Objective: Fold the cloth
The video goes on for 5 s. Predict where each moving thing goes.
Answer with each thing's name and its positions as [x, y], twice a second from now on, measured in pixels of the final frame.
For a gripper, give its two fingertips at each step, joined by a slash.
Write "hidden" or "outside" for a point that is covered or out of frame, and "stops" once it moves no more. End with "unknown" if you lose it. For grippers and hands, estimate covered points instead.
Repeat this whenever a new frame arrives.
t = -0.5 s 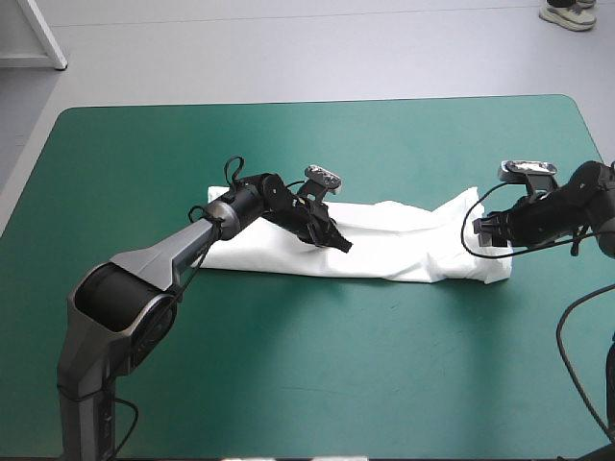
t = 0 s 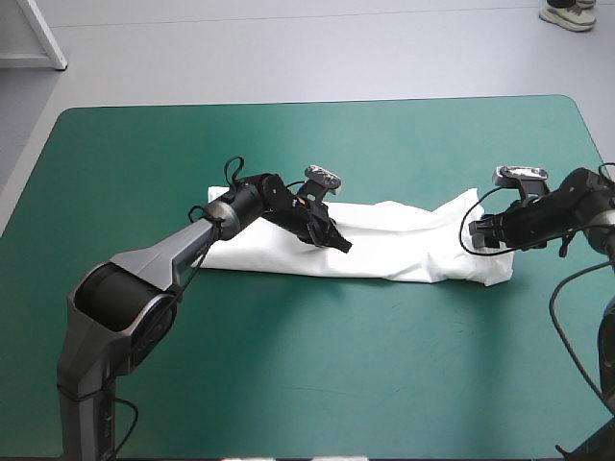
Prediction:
white cloth: [354, 240] [347, 239] [340, 238] [332, 231] [316, 226] [287, 227] [269, 230] [266, 233] stops
left gripper: [347, 252]/[352, 245] [346, 251]/[351, 244] [345, 251]/[350, 244] [330, 231]/[335, 224] [282, 190]/[288, 183] [200, 153]/[209, 142] [172, 147]/[180, 135] stops
right gripper: [470, 229]/[474, 242] [452, 229]/[458, 242] [434, 230]/[442, 242] [423, 205]/[430, 215] [390, 182]/[396, 191] [307, 183]/[314, 191] [245, 198]/[251, 205] [218, 210]/[224, 219] [245, 185]/[250, 194] [316, 189]/[322, 198] [327, 216]/[336, 224]

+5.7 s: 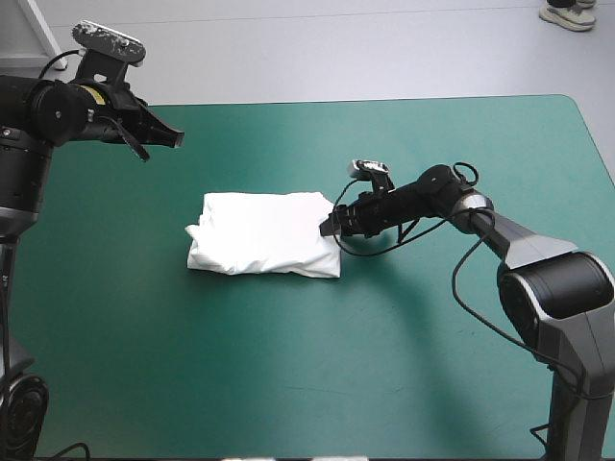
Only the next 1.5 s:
white cloth: [265, 234] [271, 234] [394, 224] [500, 215]
right gripper: [320, 229]/[332, 235] [328, 233]/[332, 241] [438, 213]/[442, 221] [534, 195]/[537, 204]

